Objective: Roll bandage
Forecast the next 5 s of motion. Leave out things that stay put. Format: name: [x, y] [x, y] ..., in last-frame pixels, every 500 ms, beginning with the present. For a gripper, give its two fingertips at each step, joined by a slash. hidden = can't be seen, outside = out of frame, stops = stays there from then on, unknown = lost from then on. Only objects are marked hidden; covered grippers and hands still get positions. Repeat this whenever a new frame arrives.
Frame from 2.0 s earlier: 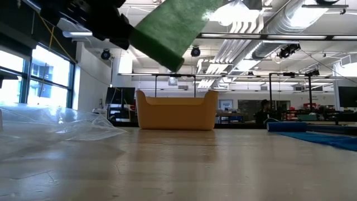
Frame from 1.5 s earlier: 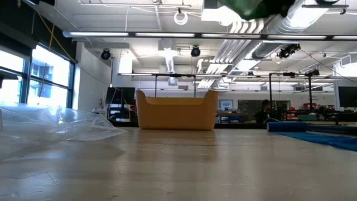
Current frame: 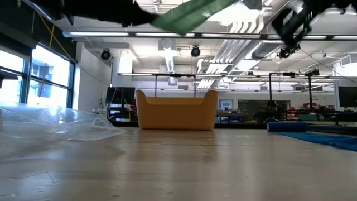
green bandage roll: [192, 11] [210, 16] [227, 21] [234, 29] [225, 42] [233, 25] [204, 17] [188, 18] [190, 21] [192, 24] [195, 32]
robot's left gripper: [161, 20]/[161, 20] [143, 60]/[143, 60] outside outside outside outside [169, 11]/[169, 11] [176, 25]/[176, 25] [176, 43]/[176, 43] [178, 35]/[178, 35] [180, 23]/[180, 23]
robot's right gripper: outside outside [256, 4]/[256, 4] [230, 62]/[230, 62] [226, 78]/[226, 78] [239, 51]/[239, 51] outside outside outside outside outside

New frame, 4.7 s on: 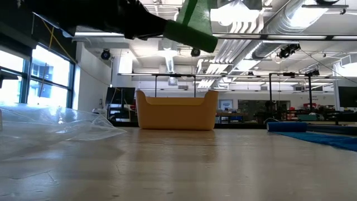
green bandage roll: [192, 25] [197, 37] [198, 44] [193, 35] [193, 31] [188, 34] [188, 36] [197, 29] [221, 6] [219, 23] [219, 23]
robot's left gripper: [177, 29]/[177, 29] [185, 23]/[185, 23] [185, 53]/[185, 53] [175, 28]/[175, 28] outside outside outside outside outside outside outside
robot's right gripper: outside [189, 13]/[191, 18] outside outside/[242, 8] [275, 86]/[279, 87] [234, 68]/[232, 70] [235, 56]/[236, 66] [245, 9]/[242, 21] outside outside outside

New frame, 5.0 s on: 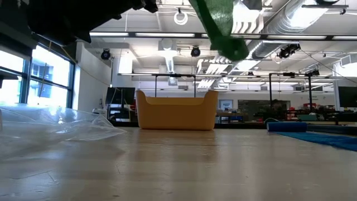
green bandage roll: [219, 23] [219, 24] [219, 24] [220, 22] [231, 13] [244, 5] [252, 7] [245, 17] [237, 27] [221, 32] [200, 18]
robot's right gripper: outside outside outside outside outside outside outside outside outside [255, 0]/[251, 7] [241, 30]/[239, 37]

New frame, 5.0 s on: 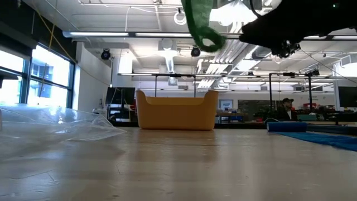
green bandage roll: [200, 18] [195, 9] [199, 7] [201, 11] [202, 17] [203, 22] [201, 13] [198, 12] [195, 21] [193, 27] [193, 27]
robot's right gripper: [241, 30]/[239, 37] [200, 21]/[204, 24] [218, 10]/[220, 13] [218, 11]/[221, 15] [207, 24]/[210, 27] [218, 50]/[218, 50] [242, 85]/[242, 85] [231, 25]/[231, 25] [211, 12]/[213, 17] [206, 51]/[209, 50] [206, 45]/[209, 44]

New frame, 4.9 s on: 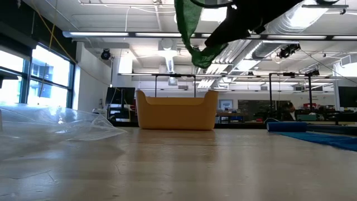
green bandage roll: [193, 27] [195, 29] [197, 31] [212, 11] [180, 31] [192, 14] [168, 17] [168, 26] [166, 24] [162, 22] [169, 22]
robot's right gripper: [206, 44]/[209, 43] [209, 60]/[211, 59] [207, 80]/[207, 80] [208, 27]/[208, 27] [186, 75]/[186, 75] [195, 48]/[195, 48] [197, 71]/[196, 75] [216, 37]/[214, 41] [209, 18]/[207, 27] [168, 25]/[168, 31] [188, 10]/[187, 22]

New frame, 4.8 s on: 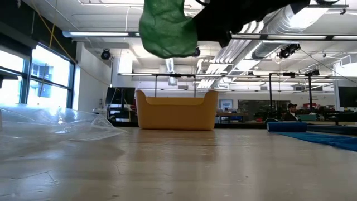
green bandage roll: [167, 23] [172, 20] [176, 16] [168, 28] [165, 31] [177, 28] [163, 22] [154, 30] [160, 36] [171, 39] [181, 32]
robot's right gripper: [184, 30]/[184, 36] [179, 4]/[180, 21] [190, 7]/[191, 22] [199, 10]/[203, 22] outside [177, 3]/[181, 14] [170, 39]/[170, 39] [199, 29]/[199, 29] [205, 41]/[204, 48] outside/[176, 6] [164, 48]/[164, 49]

